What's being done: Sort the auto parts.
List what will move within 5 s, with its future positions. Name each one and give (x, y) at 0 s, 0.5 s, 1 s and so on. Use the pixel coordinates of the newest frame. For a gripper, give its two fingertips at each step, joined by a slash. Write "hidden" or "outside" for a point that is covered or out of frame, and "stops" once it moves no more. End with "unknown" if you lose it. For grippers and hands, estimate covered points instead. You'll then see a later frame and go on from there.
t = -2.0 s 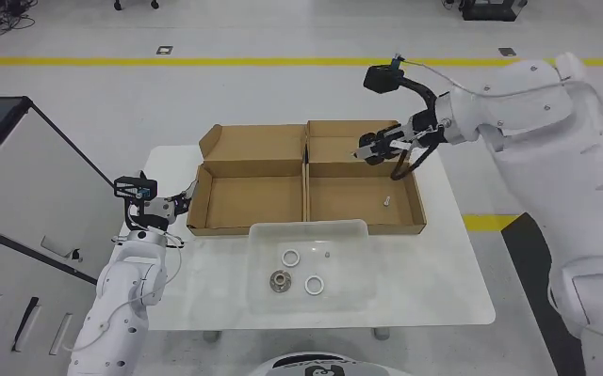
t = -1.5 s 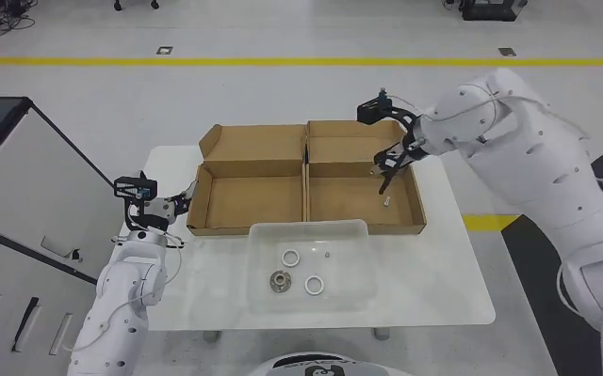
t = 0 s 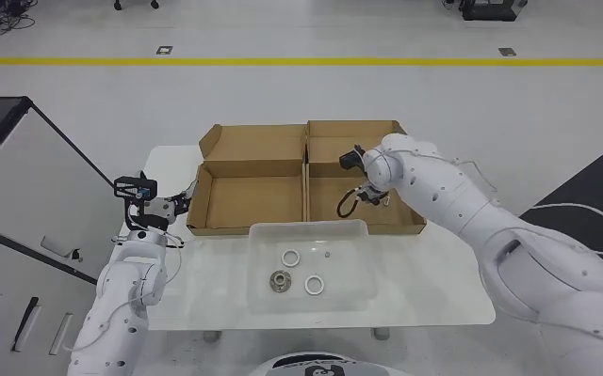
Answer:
robot's right gripper: (371, 200)/(371, 200) (369, 207)/(369, 207) (352, 203)/(388, 192) (357, 196)/(396, 173) (356, 223)/(388, 183) (355, 224)/(387, 183) (339, 261)/(351, 204) (331, 281)/(335, 225) (329, 276)/(333, 242) (326, 269)/(331, 245) (325, 267)/(331, 245)

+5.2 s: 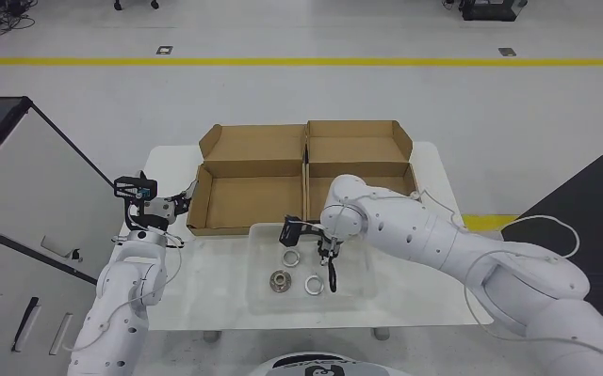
small silver bolt: hidden hidden hidden hidden hidden hidden (315, 256) (316, 241) (318, 227) (324, 209) (333, 201)
robot's right gripper: (325, 266)/(330, 244) (324, 263)/(329, 242) (324, 261)/(329, 244) (326, 259)/(329, 249) (325, 259)/(328, 247) (326, 257)/(328, 250) (318, 253)/(318, 253) (313, 254)/(313, 253) (318, 227)/(318, 226) (321, 209)/(321, 209) (328, 202)/(328, 202)

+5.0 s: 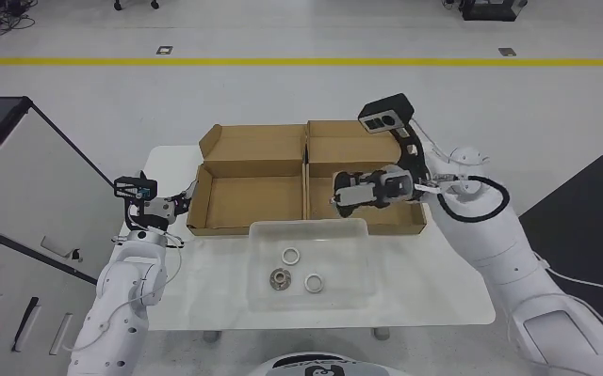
small silver bolt: (333, 201) (338, 187) (343, 172) (356, 165) (422, 146) (429, 131) (418, 135) (435, 134) (429, 133) (408, 137) (384, 141)
robot's right gripper: (328, 202)/(328, 202) (410, 189)/(408, 190) (392, 153)/(391, 154) (339, 173)/(338, 173) (429, 145)/(428, 145) (401, 139)/(400, 139) (390, 144)/(389, 144) (429, 137)/(428, 137) (429, 137)/(427, 137) (373, 153)/(372, 153) (366, 138)/(366, 138)

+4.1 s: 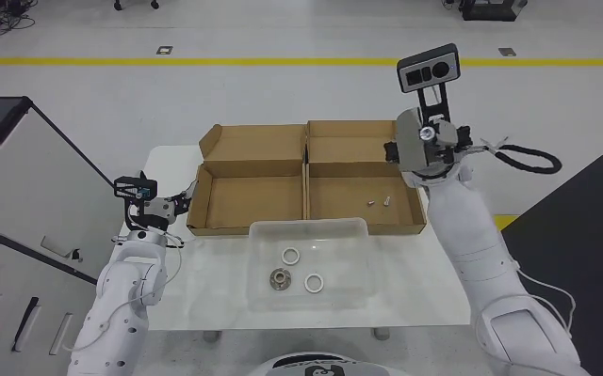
small silver bolt: (427, 133) (403, 138) (380, 142) (356, 147) (345, 171) hidden hidden hidden (349, 204) stops
robot's right gripper: (418, 137)/(417, 137) (373, 154)/(372, 154) (363, 136)/(363, 136) (359, 146)/(359, 146) (349, 172)/(350, 172) (347, 186)/(348, 186) (350, 194)/(350, 194) (348, 200)/(349, 199) (340, 206)/(356, 200) (329, 195)/(361, 185) (313, 174)/(353, 165)

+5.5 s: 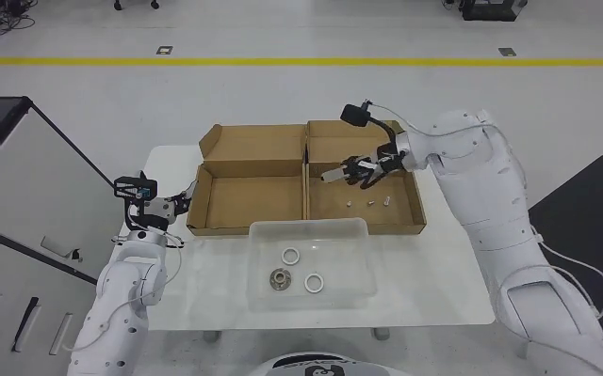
robot's left gripper: (137, 174)/(199, 182) (137, 174)/(199, 182) (137, 174)/(199, 182) (137, 174)/(199, 182) (182, 167)/(236, 194) (234, 172)/(275, 218) (272, 187)/(299, 245) (298, 212)/(313, 272) (306, 227)/(317, 286) stops
robot's right gripper: (320, 181)/(346, 175) (367, 178)/(363, 183) (414, 173)/(387, 185) stops

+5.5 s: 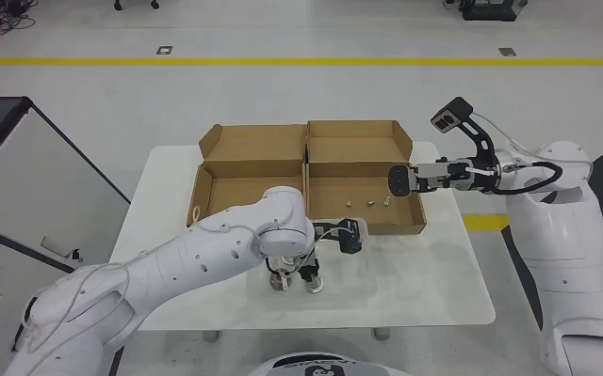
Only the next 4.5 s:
robot's left gripper: (310, 232)/(314, 290) (314, 241)/(313, 296) (312, 258)/(312, 288) (315, 264)/(314, 291) (316, 266)/(316, 290) (315, 267)/(315, 287) (314, 268)/(314, 286) (314, 268)/(314, 286) (314, 267)/(314, 285) (314, 274)/(314, 274)

